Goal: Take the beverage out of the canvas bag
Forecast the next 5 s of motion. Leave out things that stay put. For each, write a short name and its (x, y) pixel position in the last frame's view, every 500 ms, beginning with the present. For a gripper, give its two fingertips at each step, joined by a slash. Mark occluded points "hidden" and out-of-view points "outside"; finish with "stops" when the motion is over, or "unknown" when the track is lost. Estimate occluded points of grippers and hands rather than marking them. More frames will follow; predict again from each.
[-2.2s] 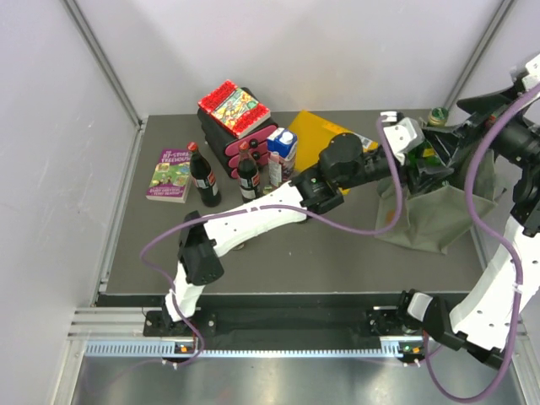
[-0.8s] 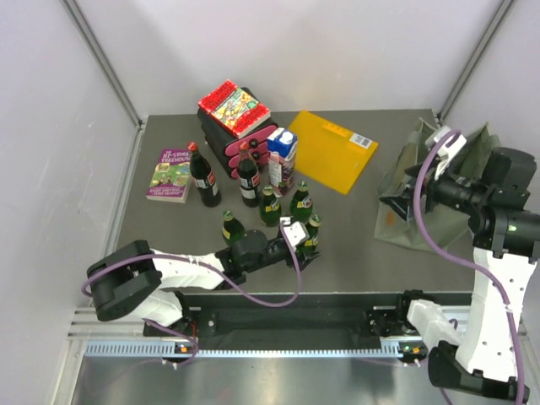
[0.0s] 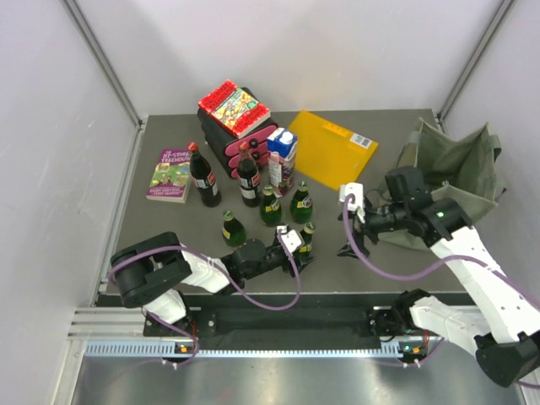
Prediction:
green glass bottle: (305, 243) (305, 243) (305, 243) (307, 238) (326, 227) (328, 213) (329, 202) stops
robot's left gripper: (303, 235)/(315, 256) (303, 236)/(315, 257) (305, 237)/(316, 258) (303, 231)/(316, 252) (302, 225)/(318, 251) (294, 229)/(310, 254) (287, 219)/(307, 242) (301, 187)/(325, 207) (355, 176)/(377, 188) (381, 183)/(402, 188) (395, 193)/(416, 201)
robot's right gripper: (336, 252)/(337, 220) (310, 244)/(308, 219) (303, 237)/(302, 232) (307, 232)/(307, 225) (327, 220)/(329, 213) (327, 201)/(331, 195) (325, 189)/(329, 183) (329, 170)/(347, 145) (426, 143)/(448, 134) (442, 184)/(447, 183) (428, 217)/(431, 214)

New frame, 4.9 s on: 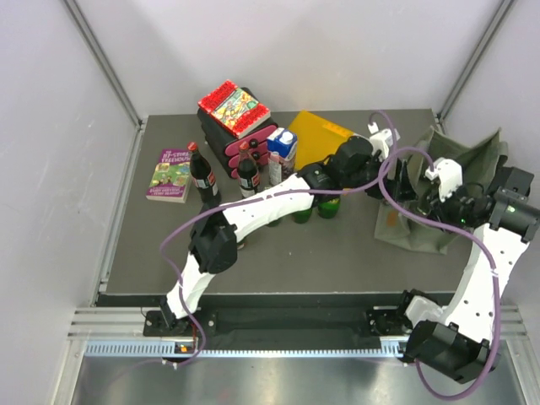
clear glass bottle: (433, 202) (433, 202) (433, 202) (433, 202) (433, 202) (433, 202) (433, 202) (433, 202) (439, 185) (449, 159) (442, 152)
robot's left gripper: (396, 191)/(417, 198) (397, 217)/(401, 220) (402, 222)/(403, 223) (409, 233)/(409, 233) (414, 232)/(415, 233) (417, 228)/(417, 229) (416, 226)/(417, 226) (412, 226)/(415, 227) (385, 194)/(401, 202) (372, 168)/(392, 185) (356, 149)/(375, 175)
robot's right gripper: (428, 215)/(432, 213) (423, 227)/(426, 224) (445, 189)/(452, 187) (444, 193)/(456, 192) (439, 188)/(460, 188) (434, 183)/(454, 183) (435, 183)/(449, 183) (436, 183)/(442, 183) (446, 161)/(452, 160) (454, 135)/(462, 131) (448, 119)/(456, 115)

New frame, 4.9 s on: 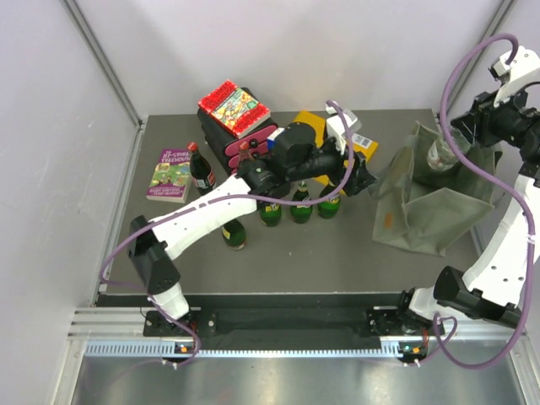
clear glass bottle: (447, 150) (426, 156) (406, 167) (400, 173) (398, 174) (395, 171) (379, 166) (334, 208) (311, 234) (309, 240) (312, 240)
robot's left gripper: (357, 155)/(377, 179) (381, 145)/(398, 174) (406, 144)/(423, 175) (414, 144)/(428, 176) (415, 155)/(425, 180) (410, 155)/(421, 180) (389, 147)/(403, 169) (338, 193)/(348, 216) (309, 228)/(318, 249) (311, 229)/(320, 249) (315, 228)/(324, 247)
robot's right gripper: (454, 118)/(461, 114) (432, 123)/(439, 119) (413, 138)/(419, 133) (410, 141)/(415, 136) (408, 144)/(414, 139) (402, 141)/(427, 120) (402, 133)/(432, 108) (398, 142)/(427, 119) (387, 165)/(412, 141) (382, 184)/(404, 159) (380, 191)/(401, 166)

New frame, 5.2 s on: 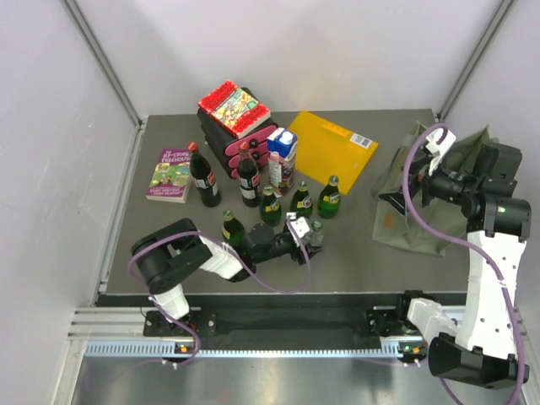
clear glass bottle: (313, 239) (304, 241) stops
olive canvas bag: (435, 191) (435, 191) (435, 191) (435, 191) (436, 191) (437, 191) (437, 193) (438, 203) (439, 213) stops
robot's left gripper: (314, 227)/(324, 246) (310, 223)/(322, 244) (303, 211)/(318, 236) (325, 163)/(349, 184) (374, 181)/(394, 191) (395, 179)/(413, 184) (405, 196)/(406, 197) (404, 220)/(404, 220) (399, 234)/(399, 234) (398, 237)/(398, 237) (398, 229)/(398, 229)
robot's right gripper: (380, 192)/(401, 168) (380, 192)/(400, 168) (381, 192)/(403, 169) (415, 166)/(440, 158) (448, 169)/(452, 169) (434, 198)/(436, 197) (426, 217)/(427, 216) (435, 218)/(436, 218) (437, 216)/(437, 216) (441, 208)/(444, 208) (445, 175)/(465, 165)

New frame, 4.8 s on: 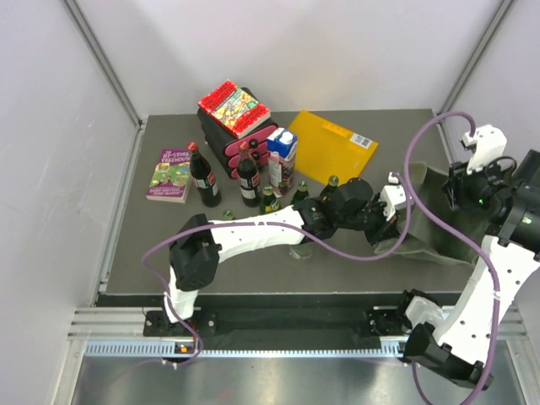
olive canvas bag: (440, 214) (440, 212) (441, 210) (443, 196) (437, 177) (428, 161) (424, 152) (424, 152) (424, 152) (426, 150) (427, 148)
robot's left gripper: (400, 234)/(400, 234) (399, 229)/(399, 229) (400, 226)/(400, 226) (403, 217)/(403, 217) (408, 191)/(408, 191) (404, 165)/(404, 165) (393, 148)/(410, 147) (369, 127)/(393, 135) (331, 116)/(359, 128) (299, 125)/(329, 138) (252, 128)/(288, 140)
robot's right gripper: (444, 185)/(456, 181) (450, 172)/(473, 158) (456, 167)/(456, 167) (462, 143)/(462, 143) (459, 132)/(459, 132) (439, 119)/(451, 113) (462, 106)/(494, 102) (465, 134)/(492, 139) (467, 136)/(476, 138) (478, 112)/(487, 113) (477, 104)/(520, 98)

